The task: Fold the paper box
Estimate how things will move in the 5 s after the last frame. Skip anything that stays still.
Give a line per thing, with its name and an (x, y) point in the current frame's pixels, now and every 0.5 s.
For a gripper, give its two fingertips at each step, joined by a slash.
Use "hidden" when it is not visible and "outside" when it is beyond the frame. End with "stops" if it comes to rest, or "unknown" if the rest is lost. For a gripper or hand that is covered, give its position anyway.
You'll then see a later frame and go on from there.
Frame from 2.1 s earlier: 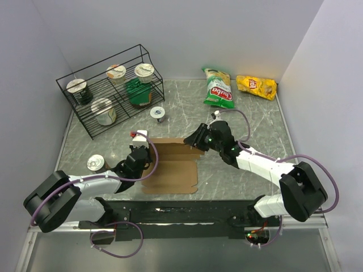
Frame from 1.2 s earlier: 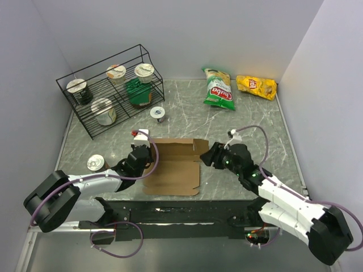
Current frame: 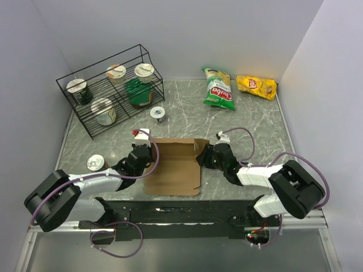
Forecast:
robot's right gripper: (197, 157)/(204, 159) (197, 154)/(198, 154) (192, 156)/(193, 156) (192, 159)/(206, 155) (204, 151)/(219, 145) (197, 151)/(205, 146) (196, 151)/(199, 150) (202, 153)/(214, 152) (210, 165)/(215, 166) (203, 159)/(207, 160) (198, 158)/(203, 159)

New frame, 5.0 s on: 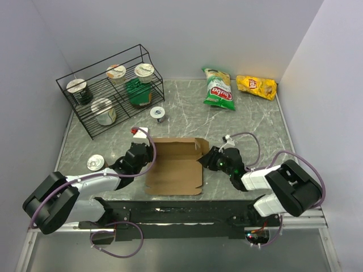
robot's right gripper: (198, 158)/(202, 159) (197, 157)/(201, 158) (196, 156)/(201, 157) (205, 152)/(219, 151) (199, 154)/(208, 151) (199, 156)/(200, 155) (197, 155)/(198, 155) (192, 153)/(198, 152) (184, 154)/(201, 149) (208, 138)/(224, 133) (209, 150)/(221, 146)

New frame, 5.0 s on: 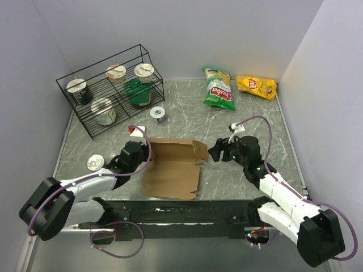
brown cardboard box: (172, 167) (169, 170) (168, 172) (165, 174) (163, 175) (164, 175) (169, 173) (173, 172) (175, 173) (177, 173) (178, 173)
robot's left gripper: (150, 147)/(151, 147) (150, 147)/(151, 147) (151, 148)/(151, 148) (151, 148)/(152, 148) (152, 148)/(153, 149) (153, 149)/(153, 149) (154, 149)/(155, 149) (154, 149)/(155, 149) (154, 151)/(155, 151) (153, 155)/(154, 155) (150, 159)/(151, 159)
robot's right gripper: (209, 150)/(221, 146) (199, 158)/(210, 153) (195, 155)/(208, 155) (193, 156)/(206, 157) (192, 162)/(203, 162) (193, 167)/(205, 166) (190, 169)/(202, 164) (195, 164)/(202, 160) (199, 157)/(204, 156) (197, 155)/(200, 154) (187, 154)/(197, 153)

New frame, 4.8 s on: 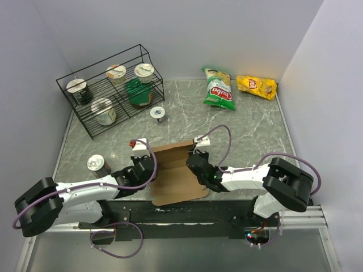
brown cardboard box: (178, 172) (178, 175) (178, 177) (179, 176) (179, 176) (180, 175) (180, 175) (182, 174) (185, 172) stops
robot's left gripper: (150, 157)/(151, 157) (151, 160)/(152, 160) (149, 162)/(150, 162) (148, 162)/(149, 162) (148, 162)/(149, 162) (148, 162)/(149, 162) (149, 163)/(149, 162) (151, 163)/(152, 163) (154, 164)/(155, 164) stops
robot's right gripper: (191, 153)/(196, 152) (186, 157)/(200, 156) (191, 160)/(205, 160) (195, 157)/(209, 157) (199, 155)/(214, 153) (202, 151)/(211, 148) (203, 153)/(203, 153) (200, 156)/(200, 156) (197, 152)/(197, 152) stops

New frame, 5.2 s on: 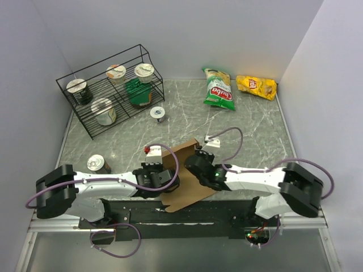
brown cardboard box: (185, 174) (177, 171) (175, 172) (172, 175) (170, 180) (169, 184) (169, 187) (168, 189) (168, 189) (169, 187) (170, 185)
robot's left gripper: (154, 165)/(155, 165) (150, 152)/(151, 152) (151, 153)/(152, 153) (150, 150)/(151, 150) (154, 152)/(154, 153) (156, 154)/(156, 154) stops
robot's right gripper: (195, 154)/(200, 155) (193, 160)/(208, 156) (212, 141)/(227, 138) (203, 159)/(212, 151) (198, 165)/(204, 156) (197, 173)/(201, 162) (196, 180)/(198, 168) (195, 184)/(196, 171) (192, 189)/(193, 175) (189, 188)/(191, 174) (186, 183)/(191, 170)

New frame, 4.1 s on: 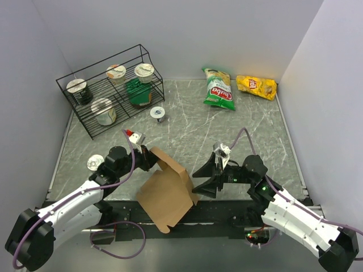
brown cardboard box: (168, 189) (169, 187) (170, 185) (171, 183) (171, 180) (172, 177) (174, 177) (176, 177) (178, 176) (180, 175) (183, 175)
robot's left gripper: (159, 156)/(160, 156) (159, 156)/(159, 156) (157, 155)/(158, 155) (156, 155)/(156, 155) (154, 156)/(155, 156) (151, 156)/(152, 157) (150, 157)/(151, 158) (151, 160)/(152, 160) (148, 161)/(149, 161) (152, 160)/(153, 160) (154, 159)/(154, 160)
robot's right gripper: (191, 189)/(192, 175) (188, 187)/(190, 173) (186, 180)/(192, 169) (186, 174)/(192, 166) (187, 166)/(193, 160) (187, 159)/(193, 155) (191, 157)/(196, 154) (195, 156)/(198, 155) (194, 155)/(197, 154) (198, 153)/(200, 153) (201, 152)/(202, 152)

